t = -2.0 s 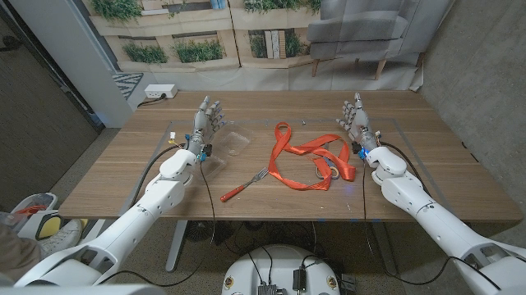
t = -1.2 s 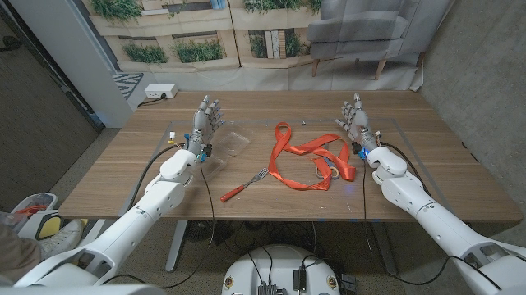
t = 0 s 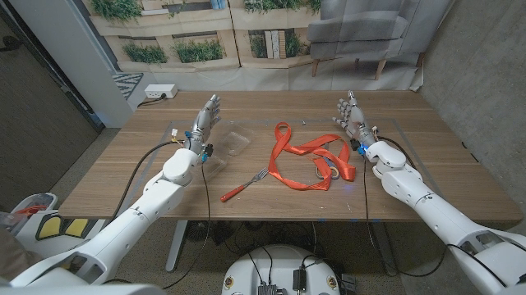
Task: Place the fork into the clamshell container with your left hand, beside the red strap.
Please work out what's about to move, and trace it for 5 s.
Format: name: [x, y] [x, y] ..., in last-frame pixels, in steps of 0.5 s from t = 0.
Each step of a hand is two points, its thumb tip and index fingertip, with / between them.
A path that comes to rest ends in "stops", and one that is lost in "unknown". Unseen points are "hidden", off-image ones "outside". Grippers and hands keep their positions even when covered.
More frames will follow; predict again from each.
left robot hand: [215, 95]/[219, 98] [220, 94]/[222, 98] [226, 97]/[223, 99] [232, 101]/[224, 101] [236, 104]/[224, 100] [238, 108]/[222, 101] [239, 113]/[222, 98] [242, 118]/[225, 100] [244, 124]/[228, 103] [244, 129]/[230, 107] [244, 134]/[233, 110]

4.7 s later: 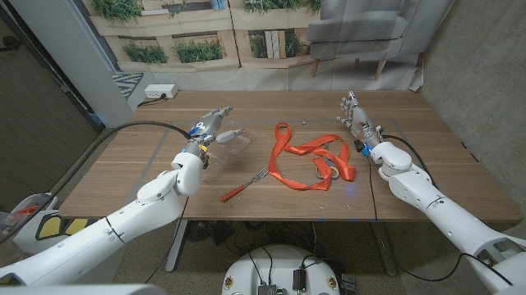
left robot hand: [244, 130]/[232, 108] [243, 136]/[234, 112] [243, 141]/[236, 116] [244, 146]/[239, 122] [245, 149]/[242, 127] [246, 152]/[244, 130] [249, 156]/[247, 132] [251, 160]/[249, 134] [252, 163]/[251, 138] [253, 166]/[251, 142] [253, 168]/[251, 145]

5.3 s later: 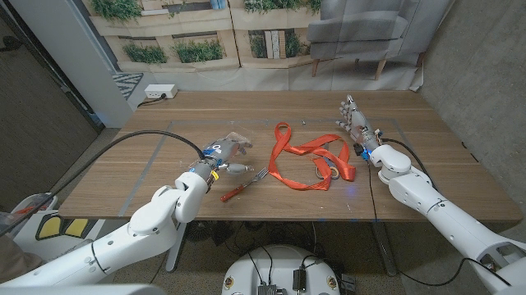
left robot hand: [252, 168]/[251, 146] [250, 170]/[249, 147] [248, 173]/[248, 149] [247, 177]/[248, 152] [247, 179]/[247, 154] [245, 179]/[245, 154] [245, 179]/[242, 156] [245, 182]/[241, 158] [243, 184]/[240, 161] [244, 186]/[241, 162] [246, 187]/[242, 164]

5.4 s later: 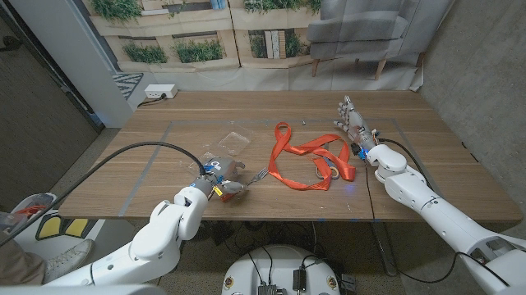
left robot hand: [247, 188]/[243, 166] [247, 189]/[245, 167] [246, 190]/[244, 168] [246, 191]/[243, 169] [246, 192]/[244, 170] [247, 193]/[244, 170] [247, 193]/[246, 170] [248, 193]/[248, 171] [248, 194]/[248, 173] stops

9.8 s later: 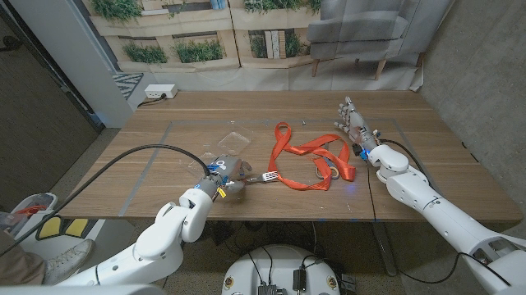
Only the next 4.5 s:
fork with red handle: [251, 180] [252, 174] [252, 168] [251, 161] [251, 155] [251, 148] [249, 142] [244, 138] [238, 137] [233, 136]
left robot hand: [245, 182]/[251, 169] [246, 177]/[253, 163] [245, 172]/[252, 157] [245, 166]/[252, 150] [245, 159]/[252, 143] [246, 152]/[252, 135] [243, 146]/[249, 130] [238, 142]/[243, 126] [232, 141]/[236, 124] [228, 140]/[231, 124]

